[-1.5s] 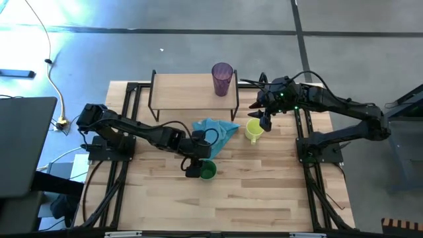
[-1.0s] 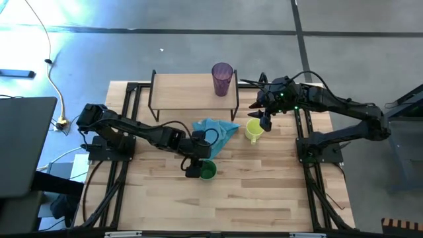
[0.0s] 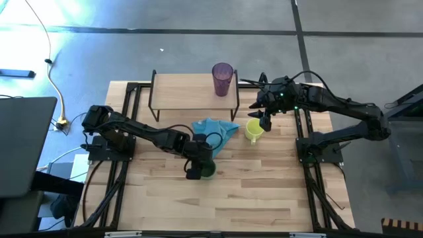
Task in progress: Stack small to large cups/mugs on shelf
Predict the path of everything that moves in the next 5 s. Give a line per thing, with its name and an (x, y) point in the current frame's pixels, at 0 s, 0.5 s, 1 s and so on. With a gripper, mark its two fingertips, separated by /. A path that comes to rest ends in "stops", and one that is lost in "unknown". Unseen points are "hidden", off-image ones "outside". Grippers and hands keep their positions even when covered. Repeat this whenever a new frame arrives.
green plastic cup: (208, 170) (207, 169) (207, 169) (206, 169) (206, 169) (206, 169) (205, 169) (205, 169) (204, 169) (201, 164) (199, 157)
robot's left gripper: (208, 158)/(207, 165) (208, 158)/(207, 165) (207, 155)/(207, 162) (207, 154)/(207, 161) (207, 154)/(207, 161) (207, 153)/(206, 161) (207, 154)/(206, 160) (206, 157)/(206, 158) (206, 157)/(205, 157) (202, 153)/(202, 153) (199, 147)/(199, 147)

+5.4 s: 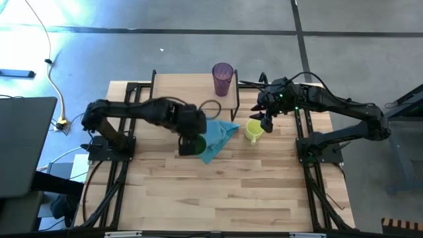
green plastic cup: (197, 145) (197, 117) (196, 104) (195, 92) (193, 82) (190, 82) (189, 82) stops
robot's left gripper: (198, 133)/(198, 133) (195, 105)/(195, 105) (192, 84)/(192, 84) (189, 72)/(189, 72) (189, 71)/(189, 71) (184, 70)/(184, 70) stops

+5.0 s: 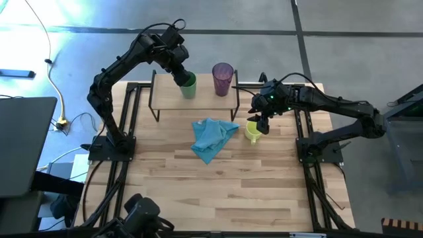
robot's left gripper: (183, 73)/(183, 73) (184, 73)/(184, 73) (184, 73)/(184, 73) (185, 72)/(185, 72) (185, 72)/(185, 72) (185, 72)/(185, 72) (185, 71)/(186, 72) (185, 71)/(186, 73) (186, 70)/(187, 72) (184, 66)/(186, 68) (170, 65)/(171, 67)

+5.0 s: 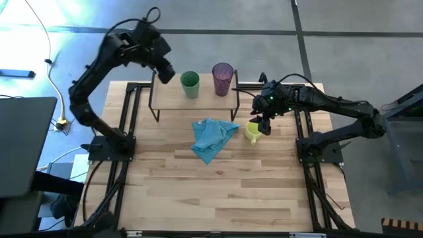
robot's left gripper: (170, 65)/(171, 67) (154, 79)/(155, 82) (129, 87)/(130, 89) (113, 95)/(114, 98) (124, 104)/(125, 107) (134, 107)/(134, 110) (150, 114)/(150, 116) (154, 116)/(154, 119) (154, 118)/(154, 120) (153, 109)/(153, 112) (155, 113)/(155, 116)
robot's right gripper: (249, 121)/(250, 115) (249, 121)/(250, 115) (244, 117)/(245, 111) (235, 108)/(236, 101) (231, 97)/(232, 90) (243, 95)/(244, 87) (245, 96)/(246, 88) (253, 94)/(254, 87) (264, 103)/(265, 95) (276, 109)/(277, 101) (274, 111)/(275, 104)

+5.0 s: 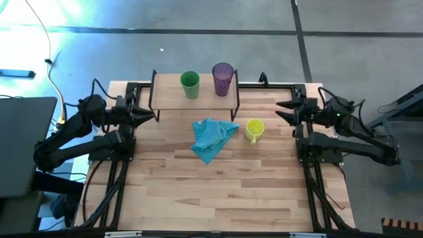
robot's left gripper: (155, 113)/(155, 116) (158, 120)/(158, 123) (165, 123)/(164, 125) (166, 129)/(165, 131) stops
robot's right gripper: (274, 111)/(275, 104) (268, 113)/(269, 106) (266, 119)/(266, 112) (258, 127)/(258, 121) (256, 134)/(258, 128) (254, 138)/(258, 134) (252, 145)/(255, 142) stops

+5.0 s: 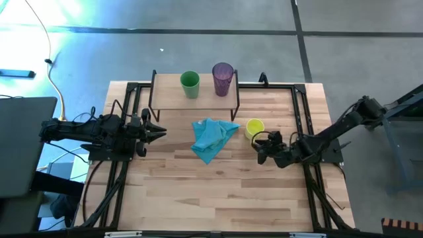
robot's right gripper: (251, 145)/(254, 142) (254, 141)/(257, 136) (258, 136)/(261, 131) (261, 130)/(263, 124) (261, 125)/(264, 120) (258, 119)/(260, 113) (255, 120)/(257, 115) stops

